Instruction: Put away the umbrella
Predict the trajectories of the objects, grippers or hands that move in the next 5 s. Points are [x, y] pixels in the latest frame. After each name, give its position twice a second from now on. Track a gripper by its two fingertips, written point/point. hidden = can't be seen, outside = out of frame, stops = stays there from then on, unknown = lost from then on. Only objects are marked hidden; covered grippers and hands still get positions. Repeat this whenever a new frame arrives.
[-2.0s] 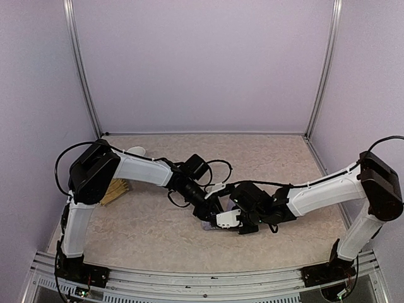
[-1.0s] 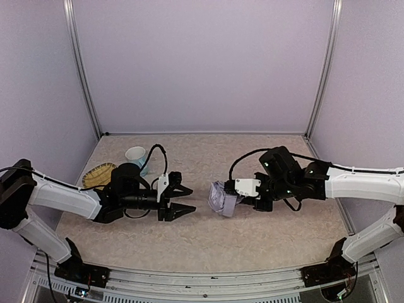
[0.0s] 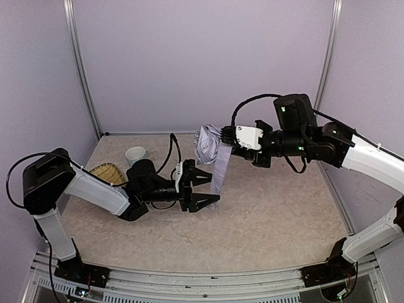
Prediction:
lavender folding umbrella: [220, 145] [222, 159] [224, 174] [218, 204] [203, 228] [211, 242] [211, 243] [212, 242] [216, 240] [216, 232] [208, 201]
robot's left gripper: [217, 178]/[219, 198] [215, 203]/[215, 203] [223, 174]/[223, 174] [227, 169]/[227, 169] [205, 198]/[205, 198] [183, 136]/[192, 145] [193, 220]/[195, 242] [197, 227]/[198, 255] [203, 234]/[203, 246] [204, 234]/[204, 242] [190, 203]/[193, 212]
robot's right gripper: [231, 151]/[233, 140] [238, 142]/[240, 133] [245, 156]/[244, 146] [225, 215]/[224, 206] [209, 238]/[209, 231] [217, 250]/[216, 246] [217, 248]/[216, 245] [217, 247]/[216, 244] [219, 243]/[219, 240] [221, 241]/[221, 237] [235, 209]/[240, 193]

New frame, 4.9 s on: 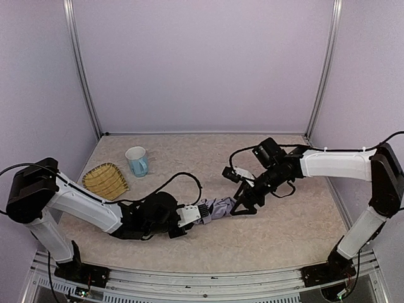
lavender folding umbrella: [209, 211] [207, 167] [211, 139] [216, 131] [218, 133] [219, 134] [219, 134] [220, 134] [224, 159] [234, 177] [235, 214]
robot's left gripper: [192, 211]/[195, 220] [186, 167]/[190, 177] [191, 137]/[195, 149] [196, 126]/[199, 140] [196, 129]/[199, 142] [197, 128]/[200, 141] [198, 129]/[201, 142] [199, 130]/[202, 143] [202, 148]/[203, 162] [216, 178]/[216, 191] [218, 221]/[216, 230]
robot's right gripper: [231, 214]/[235, 199] [239, 192]/[244, 171] [223, 195]/[224, 172] [209, 202]/[205, 178] [219, 208]/[217, 182] [216, 215]/[215, 188] [215, 205]/[217, 179] [206, 199]/[206, 199] [226, 180]/[226, 180] [222, 131]/[222, 131] [215, 197]/[215, 196]

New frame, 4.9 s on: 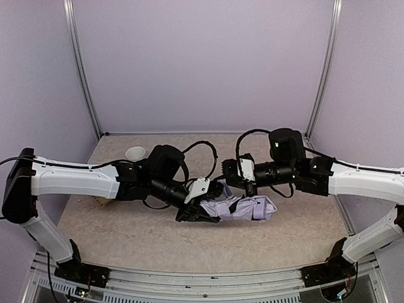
lavender folding umbrella: [237, 208] [229, 231] [223, 242] [220, 241] [218, 238] [219, 230] [221, 221] [222, 217] [222, 217] stops
robot's left gripper: [220, 209]/[218, 219] [212, 235]/[210, 242] [206, 242]/[205, 247] [206, 240]/[205, 246] [206, 238]/[205, 245] [207, 235]/[207, 241] [210, 221]/[214, 228] [210, 218]/[213, 226] stops
robot's right gripper: [215, 182]/[215, 182] [213, 222]/[213, 222] [212, 234]/[212, 234] [206, 253]/[204, 247] [214, 243]/[213, 232] [224, 221]/[230, 211] [226, 217]/[232, 218] [222, 214]/[229, 216] [223, 216]/[223, 216] [224, 211]/[224, 211] [222, 205]/[222, 205]

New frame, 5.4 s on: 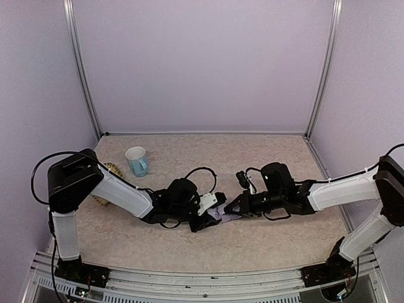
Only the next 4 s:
lavender folding umbrella: [224, 213] [223, 209] [222, 207] [221, 210] [221, 218] [222, 225] [222, 228] [224, 223] [227, 221]
robot's left gripper: [213, 215]/[216, 222] [214, 215]/[216, 222] [211, 211]/[213, 218] [209, 212]/[212, 219] [201, 211]/[207, 238] [180, 199]/[189, 223] [182, 209]/[189, 231] [172, 201]/[184, 220] [136, 157]/[158, 169]
robot's right gripper: [225, 210]/[225, 210] [227, 217]/[227, 217] [225, 212]/[225, 212] [242, 221]/[249, 219] [237, 188]/[247, 180] [214, 206]/[217, 191] [222, 234]/[222, 219] [222, 226]/[230, 211] [264, 148]/[283, 141]

